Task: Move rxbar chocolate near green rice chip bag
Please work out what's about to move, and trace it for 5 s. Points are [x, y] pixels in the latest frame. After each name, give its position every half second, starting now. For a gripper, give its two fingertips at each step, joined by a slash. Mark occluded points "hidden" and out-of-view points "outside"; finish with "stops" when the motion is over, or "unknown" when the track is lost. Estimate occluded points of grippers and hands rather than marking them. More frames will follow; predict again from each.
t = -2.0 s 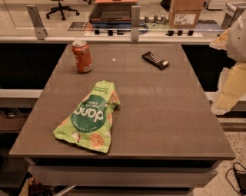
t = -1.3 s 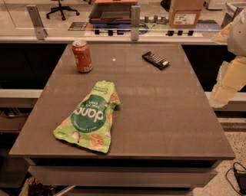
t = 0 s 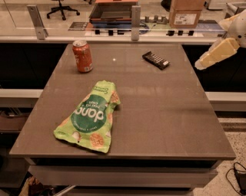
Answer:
white gripper with cream fingers: [197, 66]/[219, 23] [188, 68]/[213, 34] [180, 71]/[207, 45] [175, 70]/[202, 47] [169, 68]/[194, 46] [165, 67]/[190, 47] [161, 65]/[186, 48] [156, 66]/[181, 50] [150, 67]/[175, 54] [144, 67]/[167, 53] [140, 67]/[161, 52]

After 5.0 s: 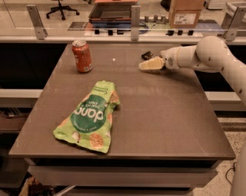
black chocolate rxbar: [155, 60] [154, 60] [153, 60] [154, 60] [154, 60] [154, 60] [154, 60] [154, 60] [154, 60] [156, 55] [161, 42]
white gripper with cream fingers: [140, 67]/[161, 52] [141, 65]/[159, 52] [144, 61]/[157, 52] [148, 59]/[155, 53] [148, 59]/[155, 53] [148, 59]/[155, 53] [148, 59]/[155, 53] [148, 59]/[155, 53] [148, 59]/[155, 53] [150, 55]/[156, 49] [155, 43]/[161, 36]

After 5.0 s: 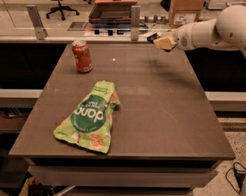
black chocolate rxbar: [161, 42] [166, 40] [170, 38] [174, 44] [175, 55] [174, 67] [168, 79] [161, 89] [155, 96] [152, 97] [150, 99]
white gripper with cream fingers: [155, 43]/[161, 36] [160, 41]/[166, 33] [165, 39]/[170, 30] [168, 46]/[173, 37] [169, 56]/[173, 46] [167, 68]/[170, 58] [161, 82]/[165, 69] [153, 91]/[159, 78] [147, 98]/[154, 85] [144, 99]/[151, 87] [141, 101]/[149, 88]

